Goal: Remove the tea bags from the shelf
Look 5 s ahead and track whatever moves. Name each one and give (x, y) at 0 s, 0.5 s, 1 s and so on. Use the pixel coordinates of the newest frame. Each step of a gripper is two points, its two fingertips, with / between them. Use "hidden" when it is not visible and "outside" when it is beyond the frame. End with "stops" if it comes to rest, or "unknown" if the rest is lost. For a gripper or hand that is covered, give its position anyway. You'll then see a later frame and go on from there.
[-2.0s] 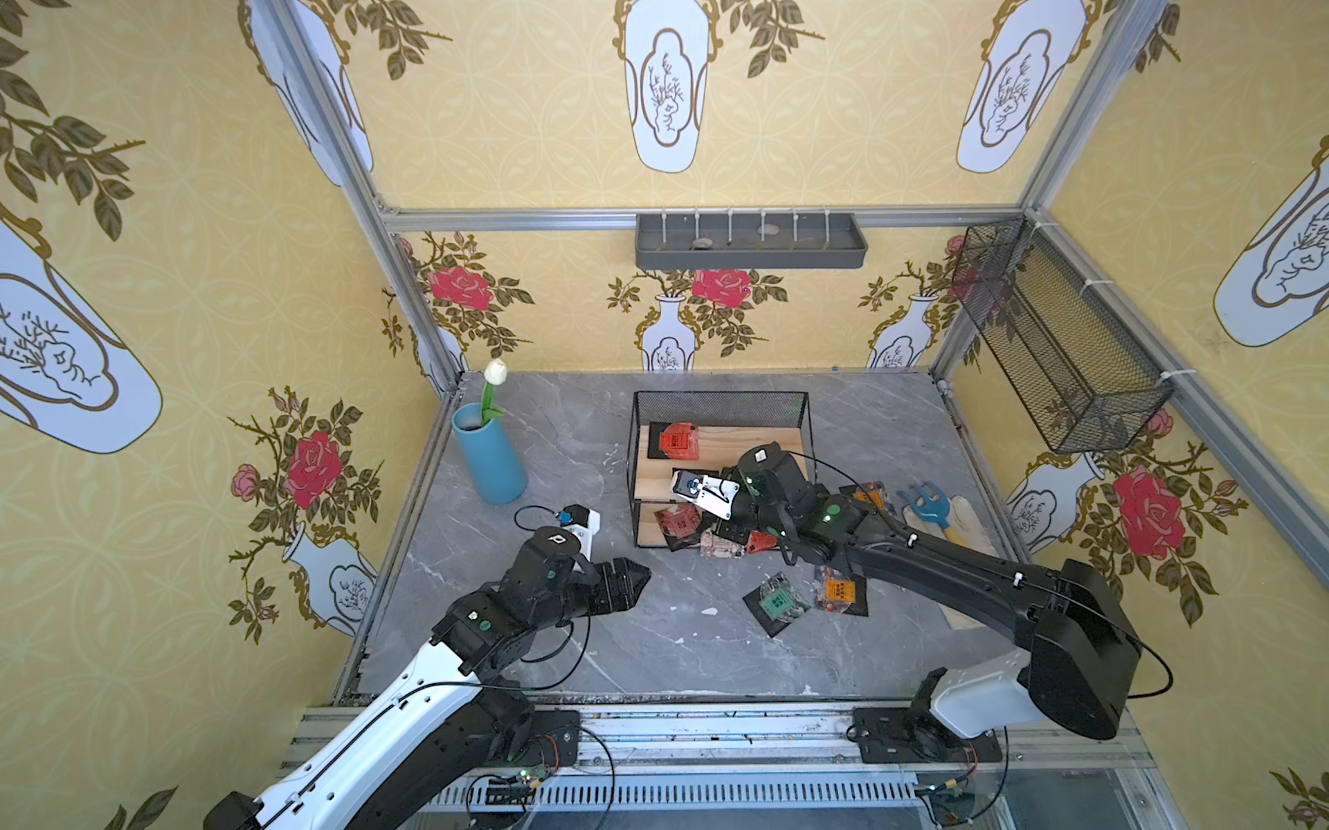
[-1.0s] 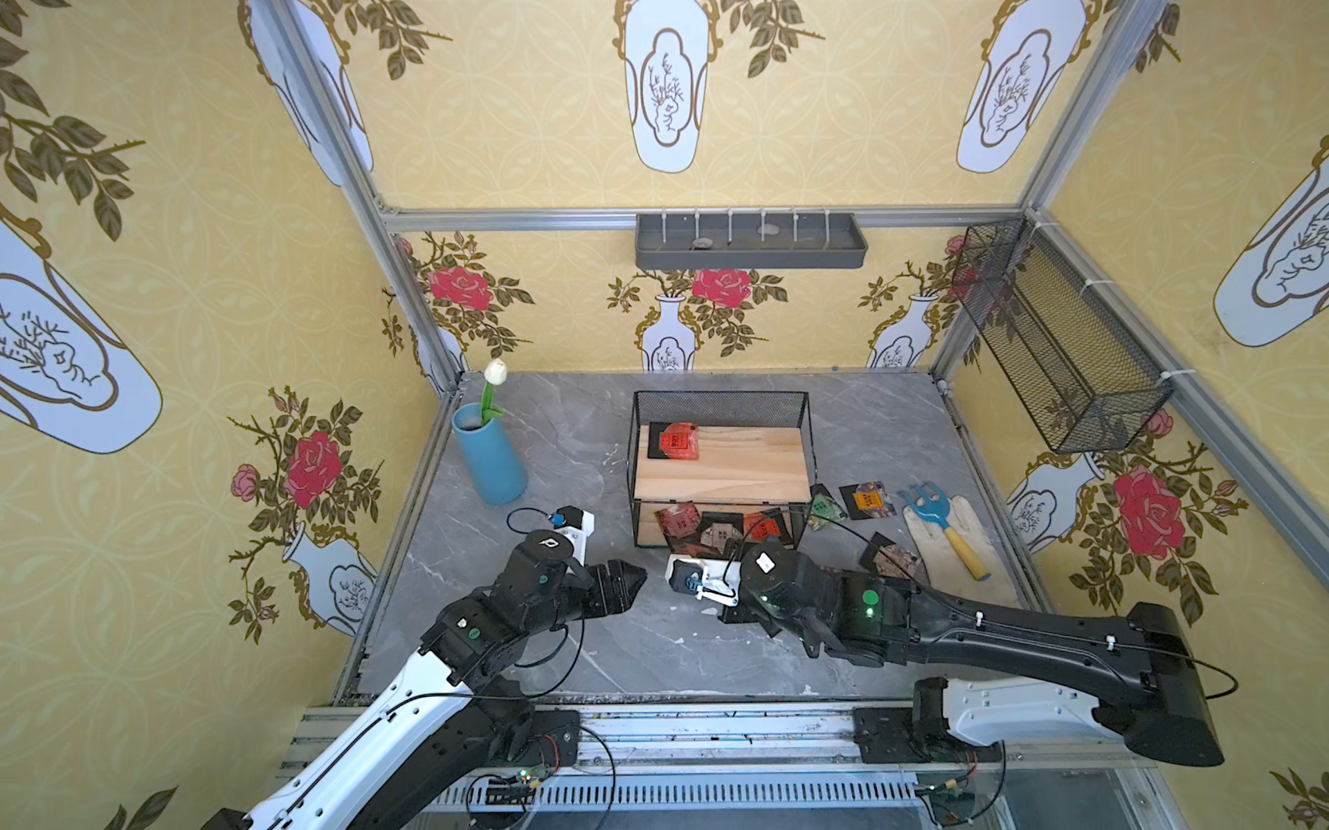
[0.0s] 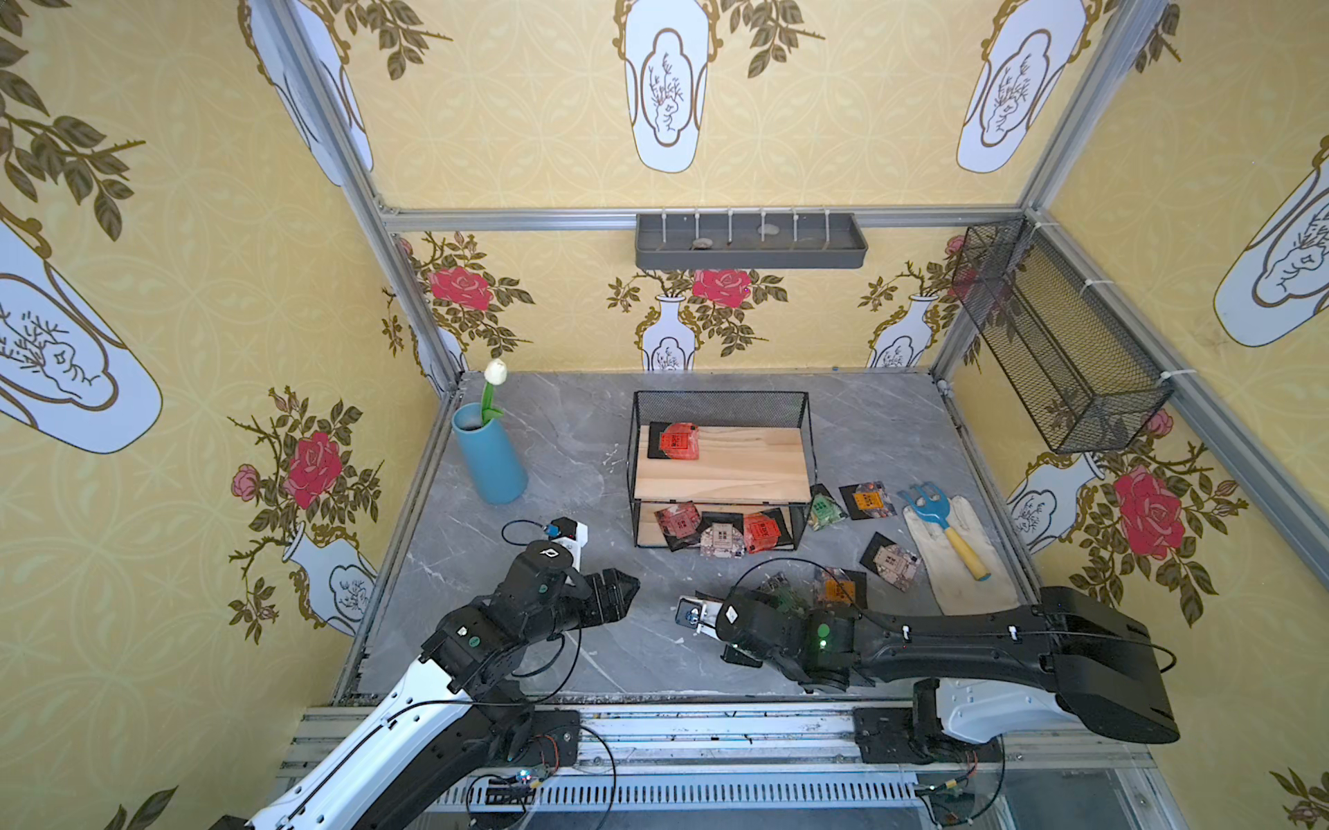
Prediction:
robot's left gripper: (600, 592)/(638, 584) (599, 592)/(637, 584) (598, 592)/(636, 584) (598, 592)/(636, 584) (598, 592)/(636, 583) (596, 582)/(634, 574) (575, 540)/(610, 524) (589, 481)/(614, 462) (612, 463)/(631, 442) (641, 454)/(659, 436) (647, 453)/(664, 436)
robot's right gripper: (718, 609)/(718, 607) (707, 622)/(708, 619) (702, 633)/(705, 621) (698, 638)/(705, 609) (693, 628)/(703, 594) (687, 580)/(705, 544) (685, 497)/(713, 476) (696, 505)/(725, 485) (703, 521)/(733, 499) (717, 524)/(747, 501) (719, 525)/(749, 502)

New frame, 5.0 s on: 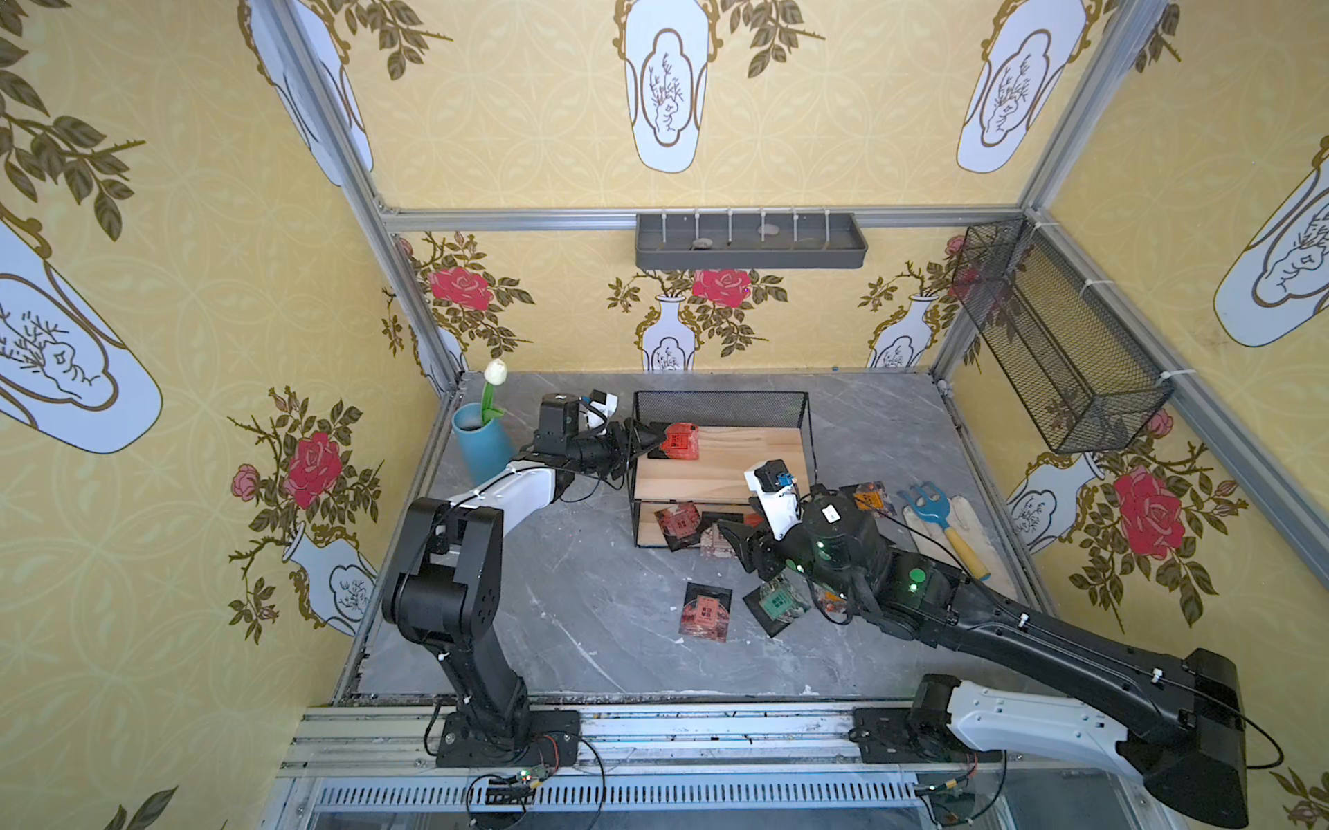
bright red tea bag: (673, 440) (671, 442) (658, 446) (652, 446) (652, 446) (651, 447) (650, 448) (640, 452) (638, 452) (633, 453) (611, 456)
robot's left gripper: (647, 453)/(664, 436) (642, 457)/(657, 444) (636, 455)/(644, 448) (629, 454)/(634, 450) (626, 453)/(630, 450) (630, 459)/(641, 449) (638, 456)/(640, 454) (626, 460)/(631, 455) (621, 461)/(627, 455) (618, 456)/(620, 455) (604, 454)/(604, 454)

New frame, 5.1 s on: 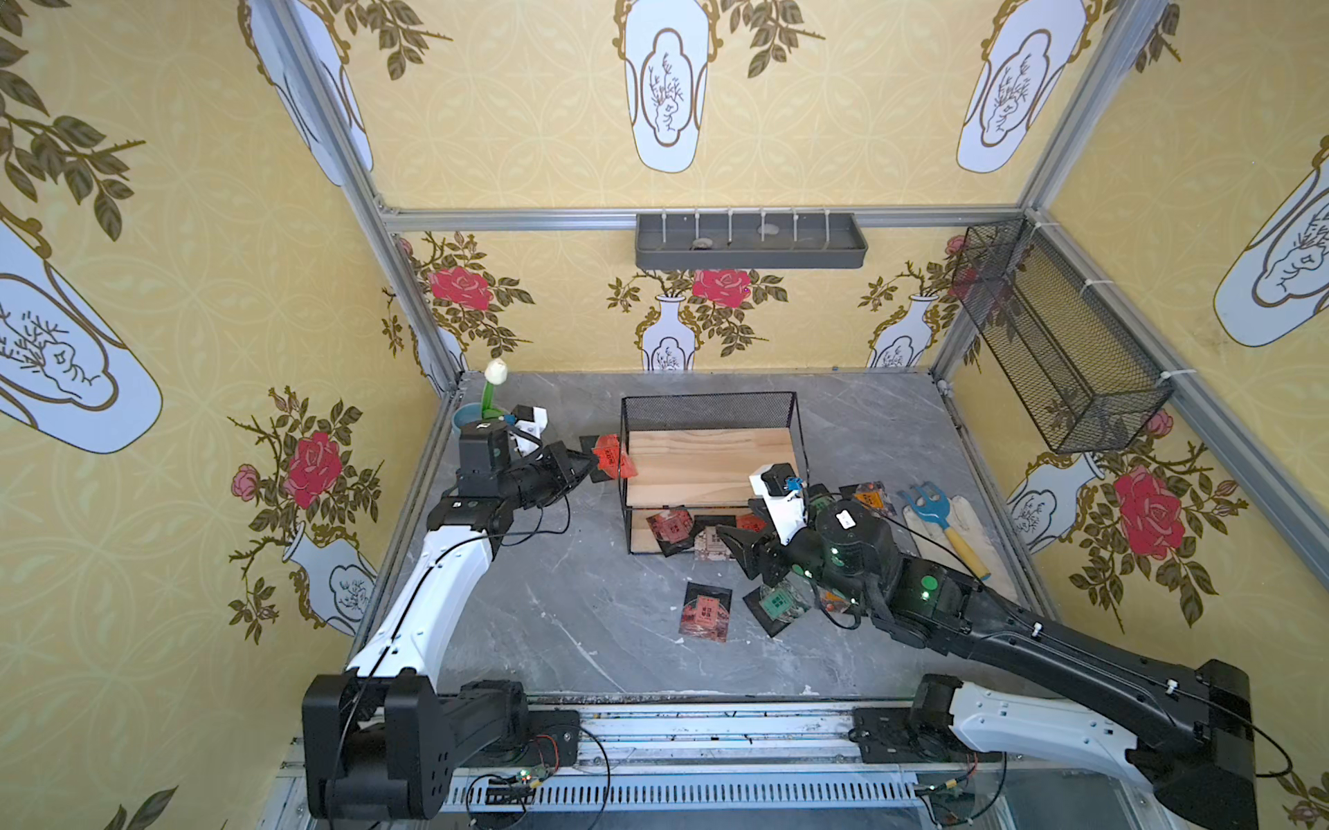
bright red tea bag: (606, 456) (589, 518) (613, 587) (635, 602) stops
robot's left gripper: (596, 459)/(596, 459) (575, 517)/(575, 517) (604, 589)/(604, 589) (626, 602)/(626, 602) (625, 607)/(630, 602) (611, 609)/(633, 593) (600, 602)/(627, 586) (591, 590)/(620, 577) stops
robot's right gripper: (717, 530)/(748, 505) (720, 540)/(751, 515) (728, 556)/(760, 535) (729, 563)/(762, 545) (727, 567)/(759, 548) (721, 573)/(754, 550) (707, 593)/(740, 558) (684, 623)/(703, 571) (679, 591)/(694, 547) (670, 582)/(683, 545) (666, 574)/(677, 539)

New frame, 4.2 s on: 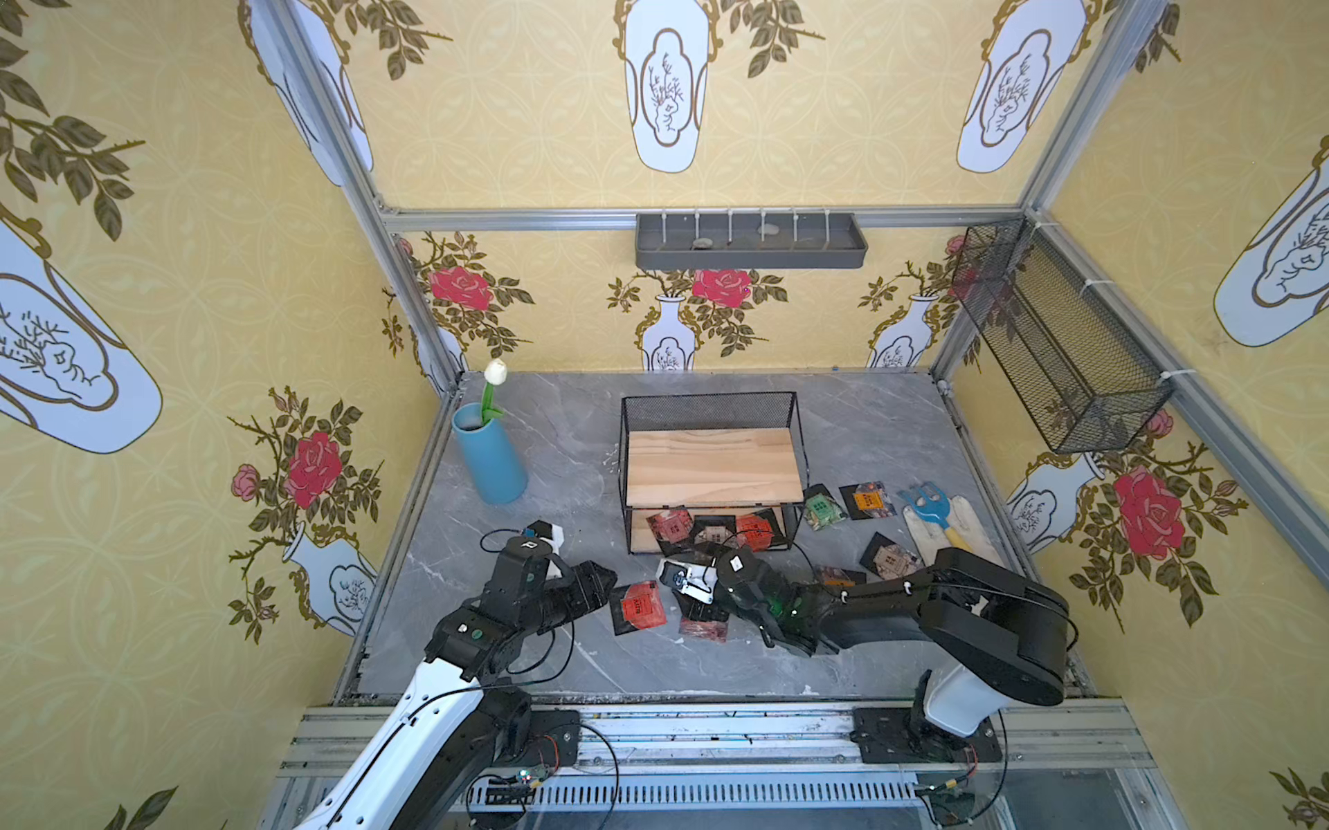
robot's right gripper: (675, 590)/(689, 547) (668, 576)/(681, 541) (665, 569)/(676, 536) (664, 568)/(675, 535) (662, 563)/(673, 533) (663, 555)/(670, 537) (663, 553)/(666, 543) (663, 550)/(663, 547) (661, 548)/(662, 545) (655, 544)/(656, 542) (655, 563)/(656, 560)

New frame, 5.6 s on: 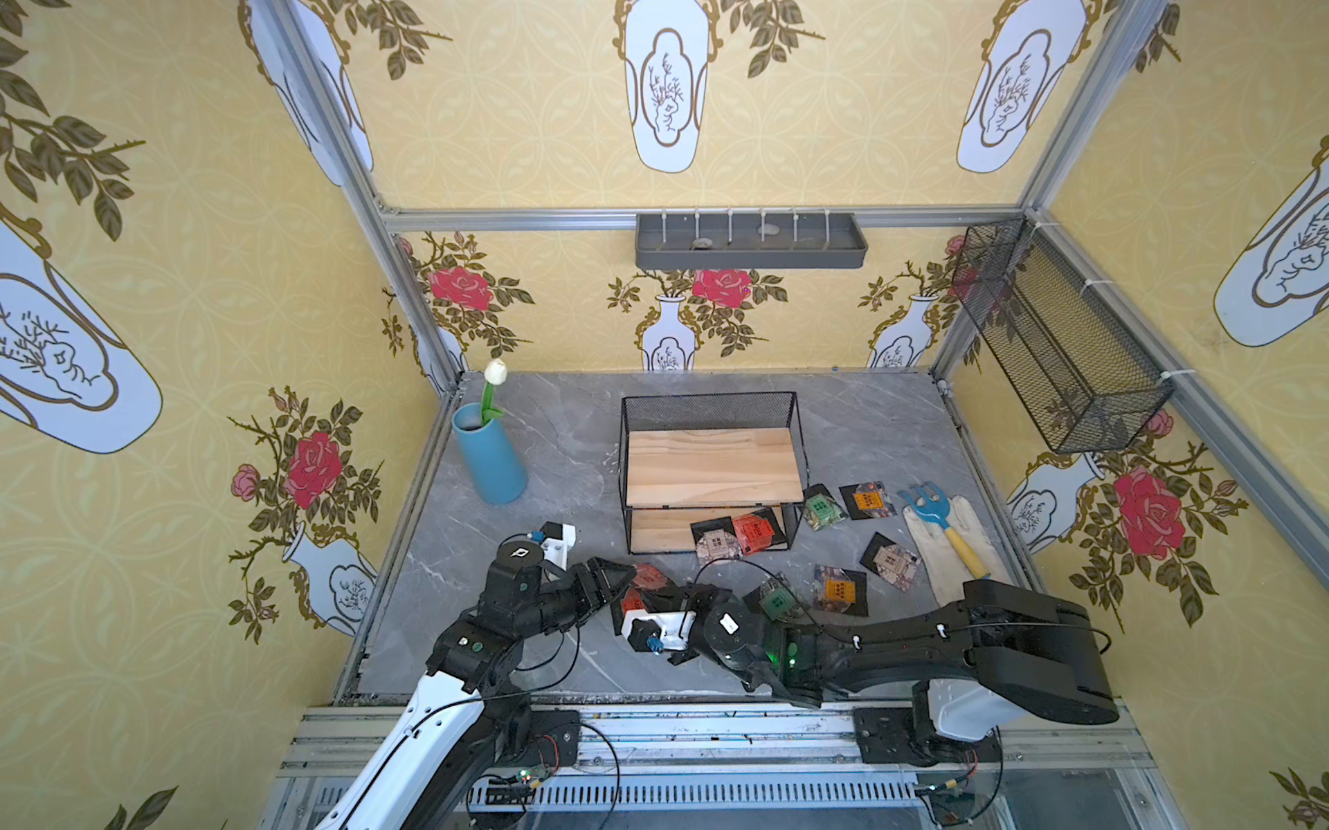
dark red tea bag: (652, 583) (648, 587) (635, 586) (606, 590) (576, 598) stops
robot's left gripper: (614, 588)/(634, 572) (624, 582)/(630, 577) (624, 573)/(624, 573) (587, 580)/(587, 580) (554, 589)/(554, 589) (547, 601)/(547, 601) (537, 613)/(552, 599) (531, 611)/(558, 587) (564, 593)/(591, 572) (595, 582)/(620, 566) (598, 580)/(622, 564)
robot's right gripper: (644, 595)/(645, 592) (640, 604)/(641, 601) (640, 619)/(648, 590) (665, 608)/(681, 575) (671, 609)/(688, 577) (672, 610)/(689, 579) (671, 610)/(689, 578) (672, 608)/(691, 574) (691, 582)/(716, 549) (695, 578)/(723, 546) (688, 570)/(716, 540)

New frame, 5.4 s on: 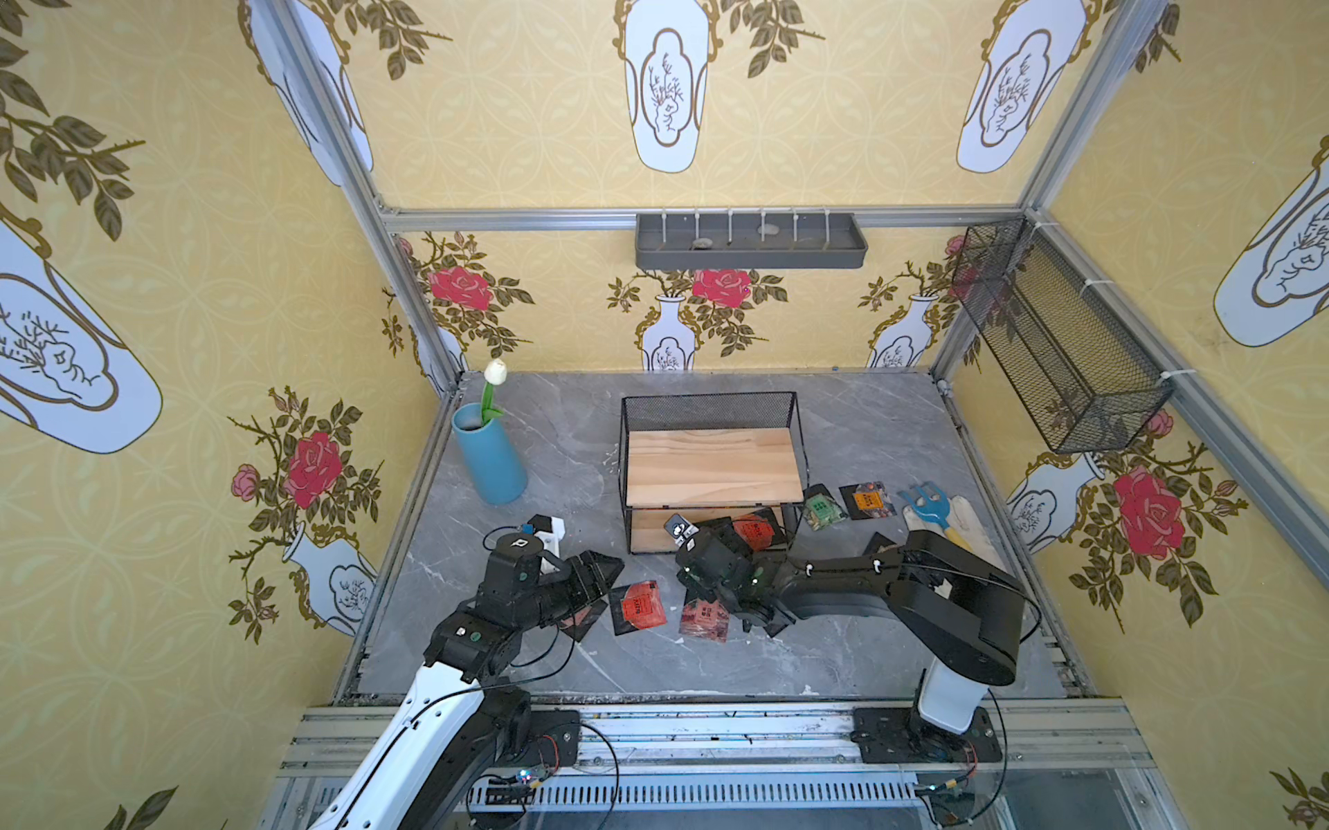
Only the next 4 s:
robot's right gripper: (689, 564)/(718, 534) (694, 560)/(722, 534) (699, 553)/(717, 537) (708, 553)/(715, 545) (707, 561)/(715, 552) (709, 545)/(717, 536) (703, 549)/(720, 532) stops

